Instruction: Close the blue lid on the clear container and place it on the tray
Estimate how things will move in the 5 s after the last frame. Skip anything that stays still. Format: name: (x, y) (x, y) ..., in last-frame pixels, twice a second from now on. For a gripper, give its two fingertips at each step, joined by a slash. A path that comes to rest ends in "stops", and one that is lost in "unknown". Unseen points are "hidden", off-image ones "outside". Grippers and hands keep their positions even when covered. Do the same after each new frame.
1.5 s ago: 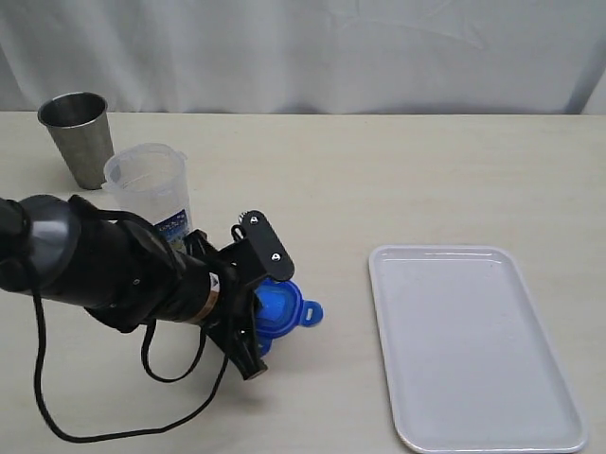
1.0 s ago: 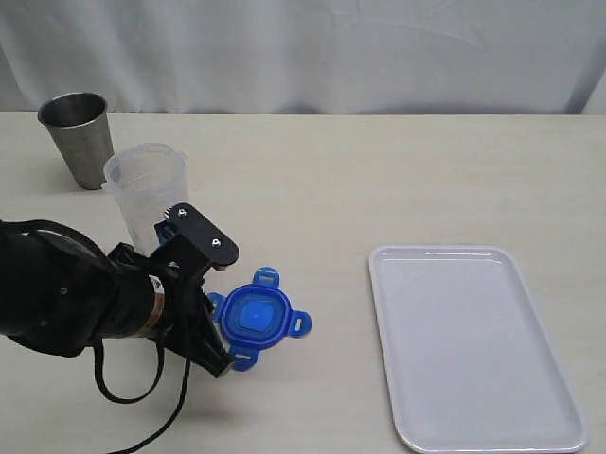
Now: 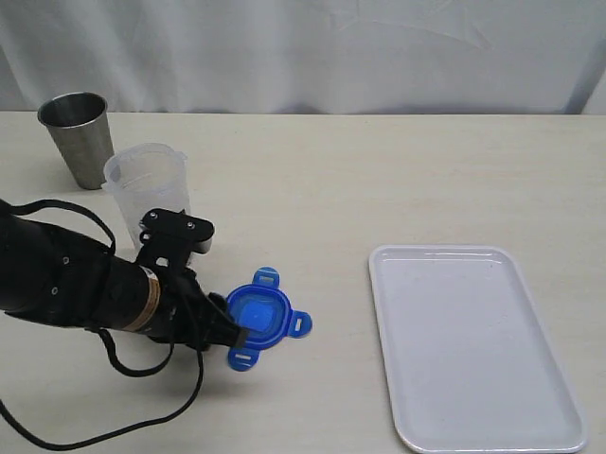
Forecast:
blue lid: (257, 317) (259, 316) (262, 315) (262, 315) (262, 315) (253, 315) (244, 315) (182, 349) (92, 340) (61, 341) (48, 339)
robot's left gripper: (199, 314)/(236, 330) (212, 302)/(249, 318) (214, 290)/(249, 309) (233, 292)/(267, 313) (260, 324)/(265, 329) (264, 332)/(266, 334) (246, 339)/(248, 341) (189, 372)/(191, 374) (120, 345)/(122, 347) (73, 318)/(89, 325) (24, 219)/(57, 214)

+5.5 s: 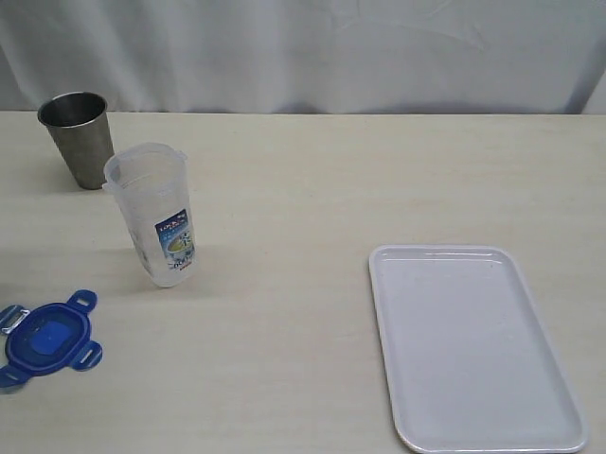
blue lid: (48, 339) (48, 339) (48, 339) (46, 337) (45, 337) (45, 337) (46, 337) (48, 338) (43, 324) (67, 234) (106, 127)
robot's left gripper: outside outside/(13, 287) (4, 307)/(40, 321) (19, 320)/(33, 324) (13, 319)/(38, 327) (5, 294)/(36, 305) (3, 308)/(34, 320) (15, 312)/(24, 315) (16, 301)/(21, 303) (10, 231)/(16, 233) (25, 109)/(32, 112)

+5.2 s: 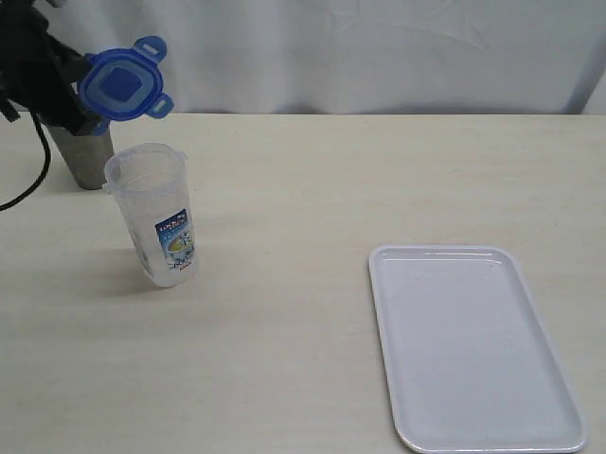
blue lid: (121, 84) (133, 77) (34, 16) (62, 66) (110, 118) (112, 117) (112, 111) (121, 109) (127, 111) hidden hidden
robot's left gripper: (84, 63)/(90, 69) (112, 46)/(115, 55) outside (55, 34)/(59, 44) (85, 92)/(89, 101) (88, 94)/(92, 103) (76, 80)/(80, 89) (86, 86)/(90, 96) (101, 94)/(105, 103) (102, 106)/(106, 115) (101, 119)/(106, 128)

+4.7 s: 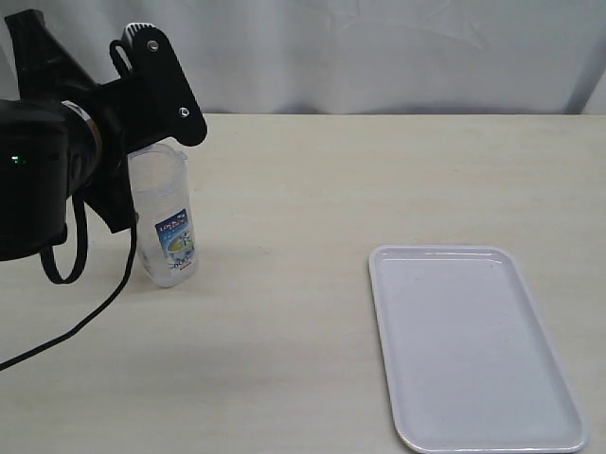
robot's left gripper: (102, 115)/(106, 124) (105, 131)/(109, 139) (123, 147)/(127, 156) (134, 175)/(137, 184) (144, 186)/(147, 195) (144, 173)/(156, 209) (128, 162)/(152, 219) (73, 138)/(77, 140) (85, 151)/(88, 153) (62, 153)/(65, 154) (86, 162)/(88, 163)

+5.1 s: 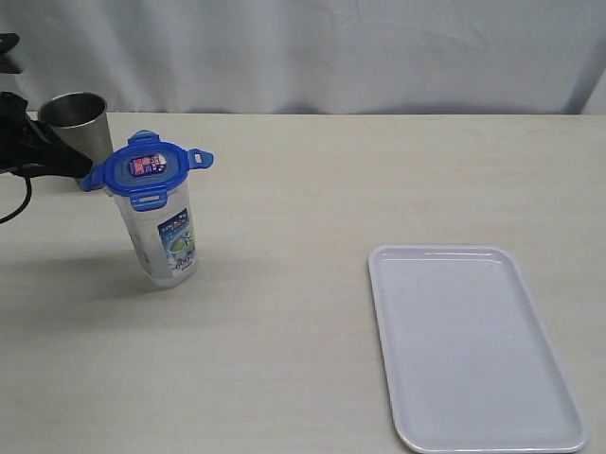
robot's left gripper: (91, 165)/(93, 166) (99, 173)/(101, 173) (98, 174)/(100, 175) (100, 183)/(102, 183) (76, 142)/(78, 143) (143, 82)/(146, 84) (214, 156)/(215, 159) (204, 157)/(205, 160) (197, 155)/(198, 158) (190, 122)/(192, 125) (138, 129)/(140, 132)

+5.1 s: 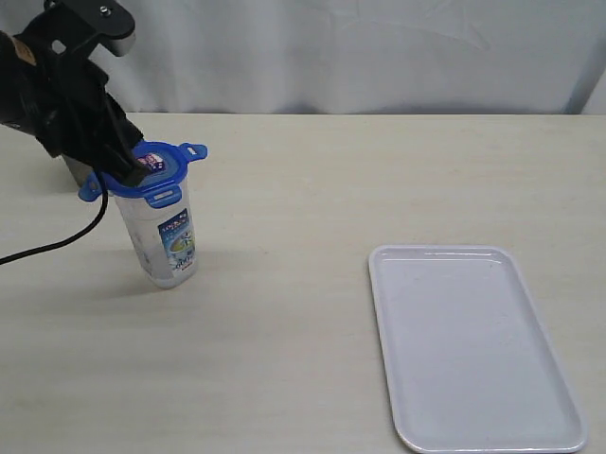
blue lid: (144, 169) (145, 168) (141, 167) (141, 169) (143, 171) (144, 172) (144, 172) (144, 172) (145, 173) (164, 188) (258, 261)
clear plastic container: (155, 217) (155, 217) (152, 217) (152, 218) (152, 219) (152, 220) (152, 220) (152, 220) (148, 219) (145, 219) (142, 218)
robot's left gripper: (138, 137)/(140, 139) (147, 160)/(149, 162) (149, 159)/(151, 161) (145, 157)/(147, 159) (167, 166)/(169, 168) (152, 163)/(154, 165) (150, 133)/(152, 135) (178, 157)/(180, 160) (175, 165)/(177, 168) (172, 161)/(174, 164) (168, 152)/(170, 155)

